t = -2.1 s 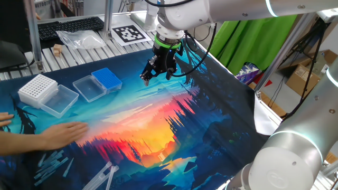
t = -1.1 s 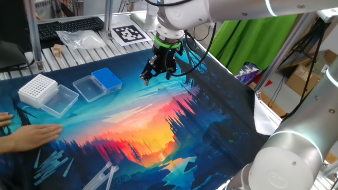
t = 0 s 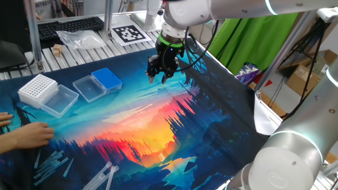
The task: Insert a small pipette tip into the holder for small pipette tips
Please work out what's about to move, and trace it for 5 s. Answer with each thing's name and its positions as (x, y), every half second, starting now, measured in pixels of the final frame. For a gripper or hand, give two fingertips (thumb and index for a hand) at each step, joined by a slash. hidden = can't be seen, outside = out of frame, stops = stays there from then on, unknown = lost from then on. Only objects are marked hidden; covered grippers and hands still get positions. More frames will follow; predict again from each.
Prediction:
hand on the right: (42, 127)/(50, 127) (42, 134)/(50, 135) (42, 144)/(50, 146) (45, 154)/(58, 157) (56, 153)/(70, 157) (57, 155)/(68, 160) (56, 157)/(67, 162) (59, 157)/(69, 162) (60, 153)/(68, 156) (56, 152)/(66, 156) (53, 151)/(63, 156)
gripper: (150, 80)/(161, 81) (151, 75)/(156, 76) (150, 74)/(159, 75) (150, 72)/(159, 73) (149, 69)/(158, 70) (148, 65)/(157, 66) (149, 62)/(157, 63) (150, 59)/(158, 59) (150, 57)/(158, 57) (151, 54)/(159, 54) (152, 54)/(159, 53)

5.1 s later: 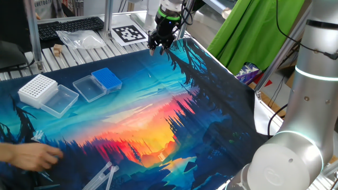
hand on the right: (53, 151)/(63, 156) (52, 157)/(63, 163) (54, 155)/(69, 162) (53, 146)/(68, 152) outside outside outside outside outside outside outside

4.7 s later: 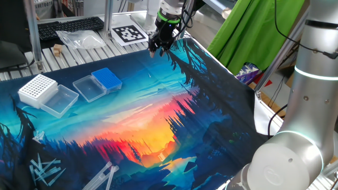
gripper: (152, 56)/(159, 55) (153, 55)/(160, 54) (151, 57)/(158, 56) (154, 60)/(161, 59) (154, 61)/(161, 59) (154, 61)/(161, 60) (154, 62)/(161, 60) (153, 63)/(160, 62) stops

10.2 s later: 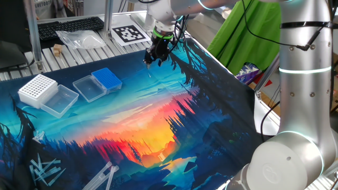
gripper: (148, 67)/(158, 65) (146, 67)/(156, 65) (147, 68)/(157, 66) (147, 70)/(157, 68) (148, 72)/(158, 70) (147, 72)/(157, 70) (146, 73)/(156, 71) (146, 74)/(156, 72) stops

